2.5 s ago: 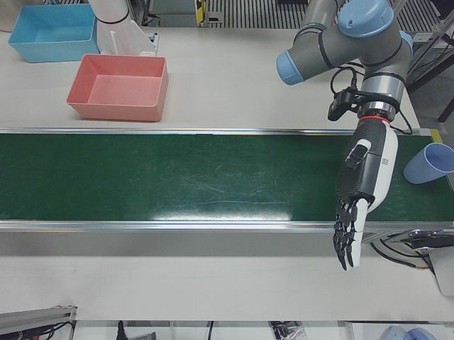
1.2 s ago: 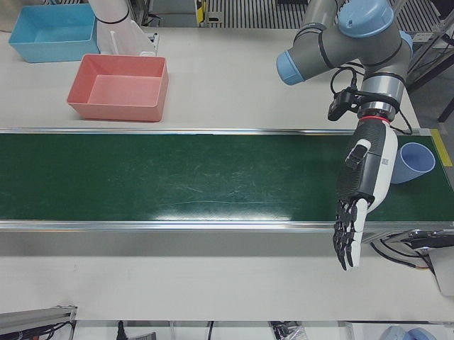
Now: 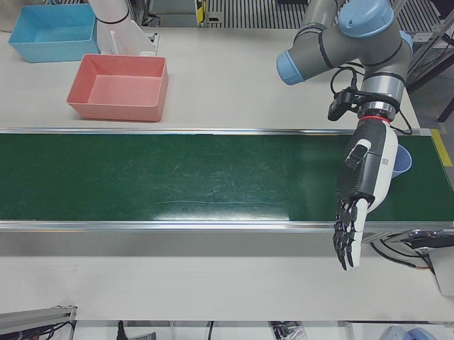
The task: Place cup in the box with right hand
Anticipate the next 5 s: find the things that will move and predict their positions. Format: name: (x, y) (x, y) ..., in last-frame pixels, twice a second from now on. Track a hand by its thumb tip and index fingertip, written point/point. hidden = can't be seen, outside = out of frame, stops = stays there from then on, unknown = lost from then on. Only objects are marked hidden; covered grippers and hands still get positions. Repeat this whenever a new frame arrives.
blue plastic cup: (389, 163) hidden hidden hidden (351, 163) (342, 163) (333, 162) (323, 162) (314, 162) (304, 162) (295, 162)

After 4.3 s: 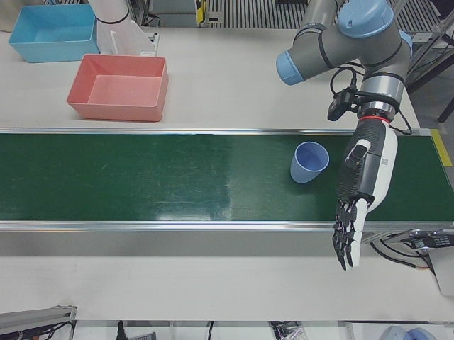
blue plastic cup: (309, 162) (300, 162) (290, 162) (281, 162) (272, 162) (262, 161) (252, 161) (242, 161) (232, 161) (223, 161) (213, 161)

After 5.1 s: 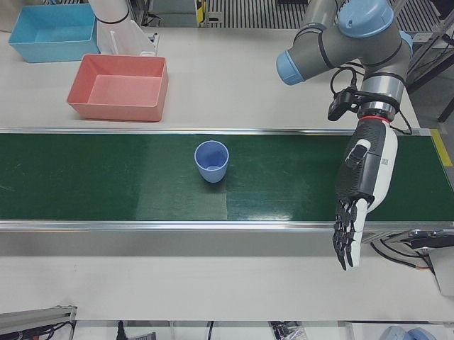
blue plastic cup: (211, 161) (201, 161) (191, 161) (182, 161) (173, 161) (163, 161) (153, 161) (144, 161) (135, 161) (125, 160) (115, 160)

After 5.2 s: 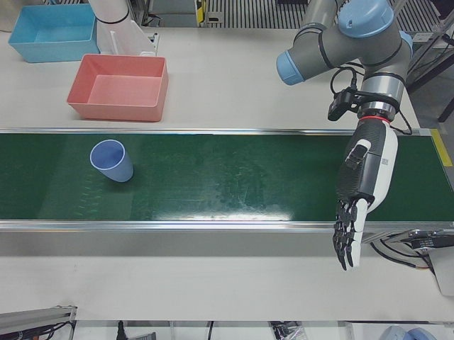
blue plastic cup: (111, 160) (102, 160) (93, 160) (84, 160) (75, 160) (65, 160) (55, 160) (46, 160) (37, 160) (28, 160) (19, 160)

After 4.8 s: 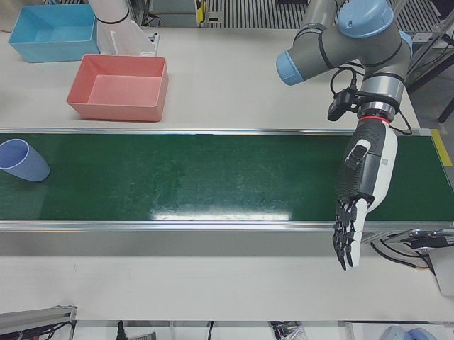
blue plastic cup: (22, 160) (12, 160) (5, 160) (1, 161) (0, 160) (0, 160) hidden hidden hidden hidden hidden

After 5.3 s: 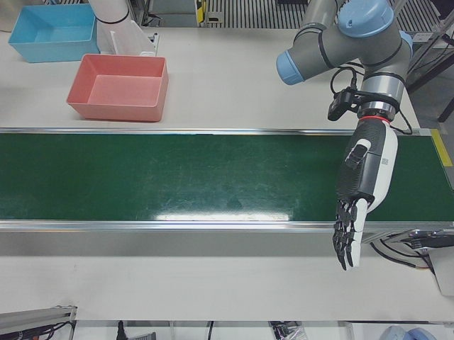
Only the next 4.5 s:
blue plastic cup: hidden hidden hidden (76, 64) (86, 69) (96, 74) (108, 77) (116, 78) stops
left robot hand: outside outside outside (81, 51)/(99, 76) (90, 49)/(104, 80) (98, 46)/(109, 83) (91, 40)/(105, 80) (87, 35)/(102, 79) outside outside

